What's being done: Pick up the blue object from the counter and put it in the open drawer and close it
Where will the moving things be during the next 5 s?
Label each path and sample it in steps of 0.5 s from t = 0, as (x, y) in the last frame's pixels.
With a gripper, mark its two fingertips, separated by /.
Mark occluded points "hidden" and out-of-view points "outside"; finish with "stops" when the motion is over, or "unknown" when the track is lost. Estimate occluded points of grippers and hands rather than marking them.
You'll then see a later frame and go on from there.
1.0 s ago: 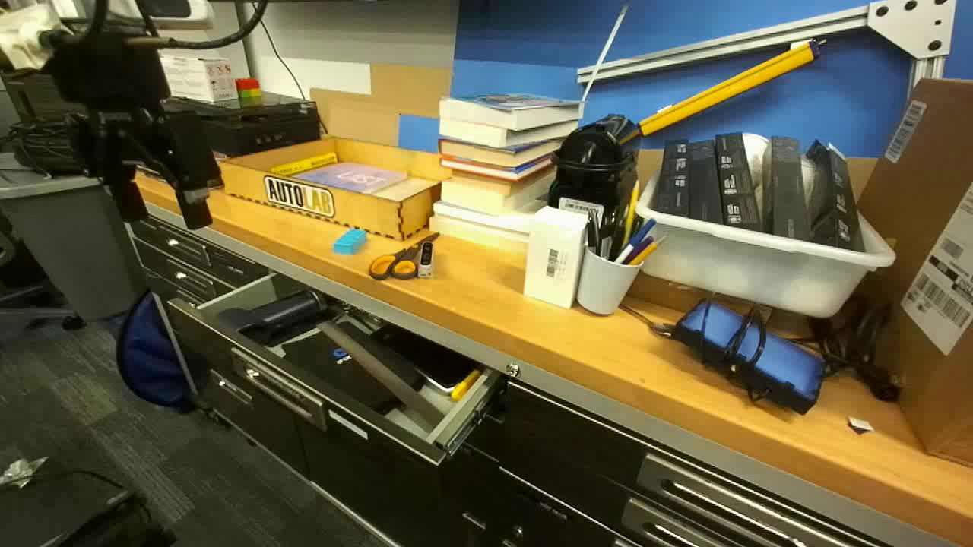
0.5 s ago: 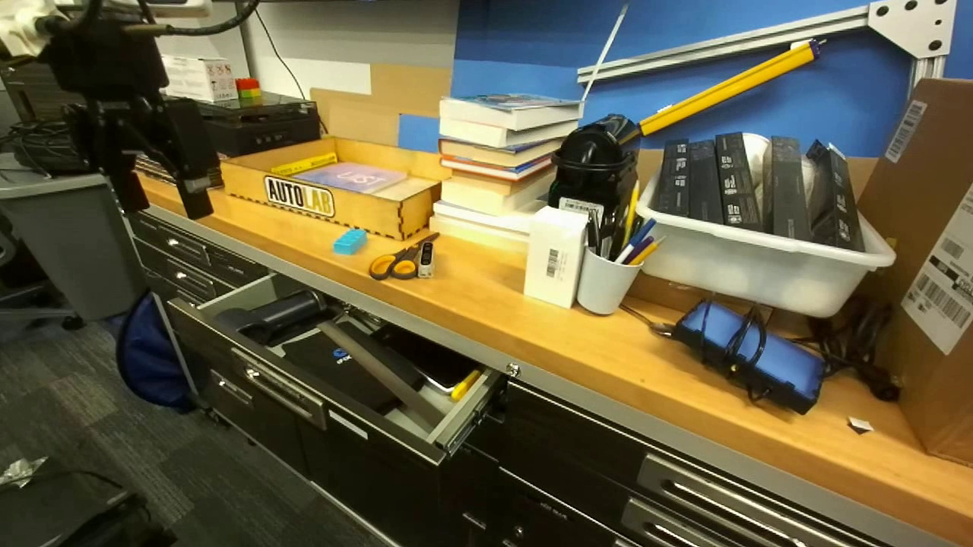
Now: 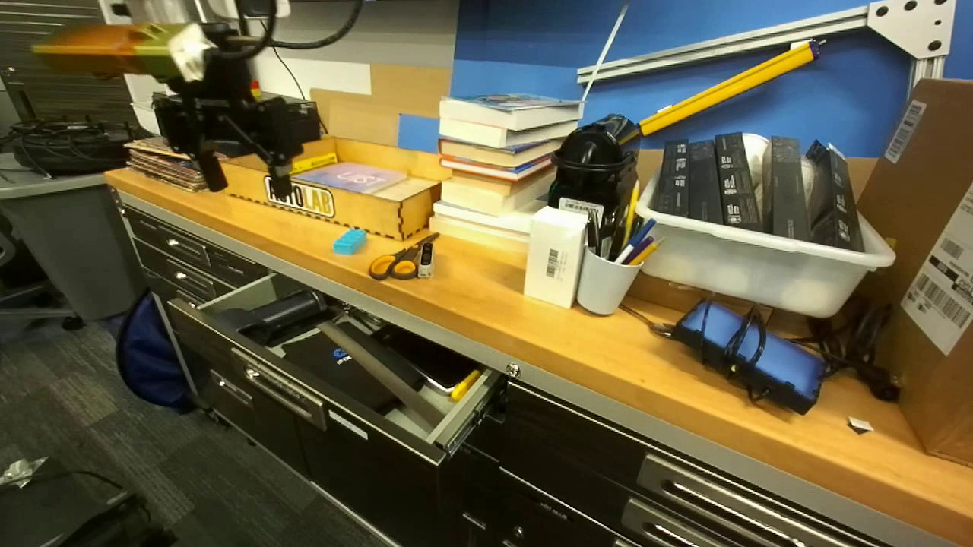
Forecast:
blue toy brick: (350, 242) (350, 242) (350, 242) (360, 239) (357, 238) (341, 250) (306, 283) (329, 335) (359, 366) stops
gripper: (283, 195)/(222, 191) (335, 215)/(280, 206) (357, 238)/(309, 235) (371, 238)/(326, 237) (366, 244)/(346, 243) (352, 255)/(340, 253) (308, 297)/(296, 294) (332, 331)/(312, 322) (307, 362)/(272, 337) (269, 407)/(233, 373) (295, 409)/(264, 375)

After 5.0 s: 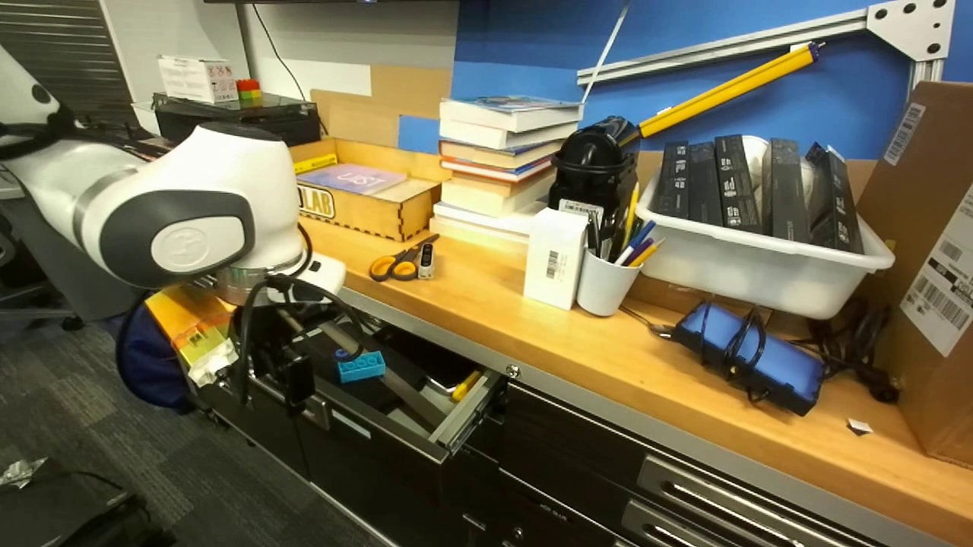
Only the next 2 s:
blue toy brick: (362, 366) (392, 342) hidden hidden hidden
black drawer with metal handle: (339, 374) (368, 362) (385, 352) stops
gripper: (295, 409)/(264, 375) (350, 385)/(323, 354) (389, 364)/(361, 334) (396, 345)/(366, 316) (332, 292)/(295, 268)

